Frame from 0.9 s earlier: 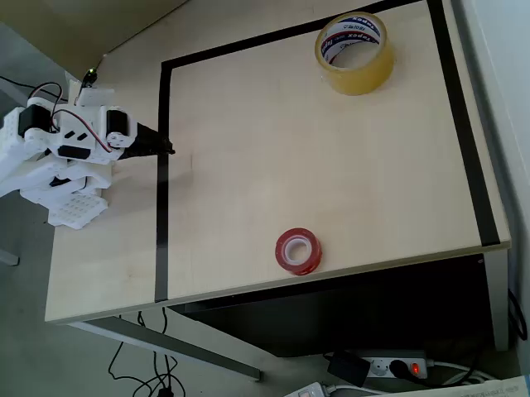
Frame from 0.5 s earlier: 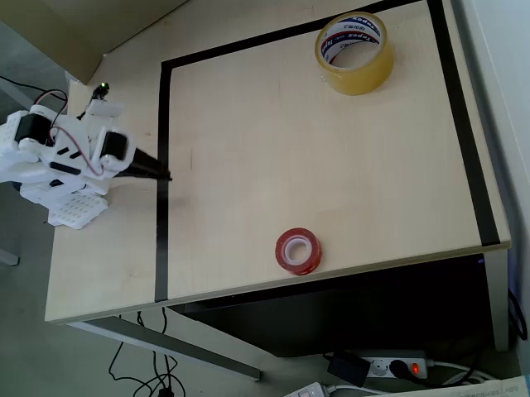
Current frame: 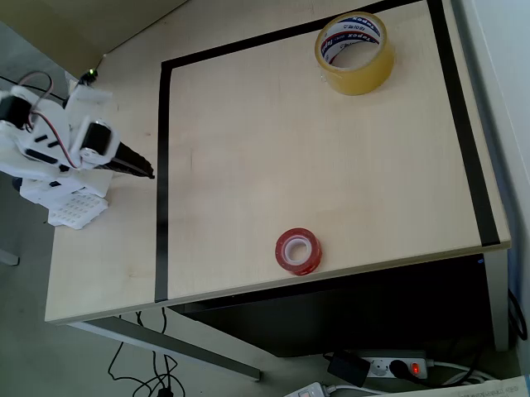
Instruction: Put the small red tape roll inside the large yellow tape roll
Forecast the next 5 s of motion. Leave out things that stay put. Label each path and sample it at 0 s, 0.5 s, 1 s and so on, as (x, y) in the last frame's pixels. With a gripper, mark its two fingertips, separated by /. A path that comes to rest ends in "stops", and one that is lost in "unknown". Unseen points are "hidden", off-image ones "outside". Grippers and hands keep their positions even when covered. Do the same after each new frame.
small red tape roll: (298, 251) (298, 251) (298, 251) (298, 251) (298, 251) (299, 251) (297, 251) (290, 250) (283, 250) stops
gripper: (154, 172)/(154, 172) (171, 227)/(177, 229) (198, 233)/(234, 240) (228, 240)/(269, 245) (251, 245)/(289, 249) (257, 247)/(270, 248) (251, 243)/(278, 246) (245, 236)/(272, 238) (250, 235)/(276, 235) (254, 239)/(280, 241) (253, 249)/(279, 252)

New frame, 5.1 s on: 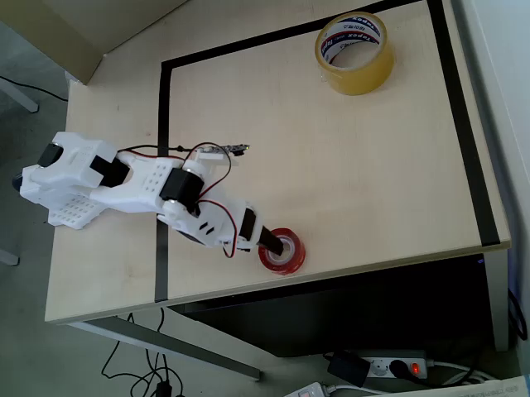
small red tape roll: (282, 251) (270, 251) (278, 163) (282, 50) hidden (346, 23) (356, 38) (356, 45) stops
gripper: (252, 250)/(278, 253) (255, 254)/(263, 255) (277, 200)/(284, 197) (297, 15)/(298, 5) (336, 14)/(338, 5) (350, 48)/(353, 40) (351, 58)/(357, 42) (339, 69)/(343, 59) (254, 82)/(254, 82) (182, 98)/(182, 98) (181, 157)/(181, 157)

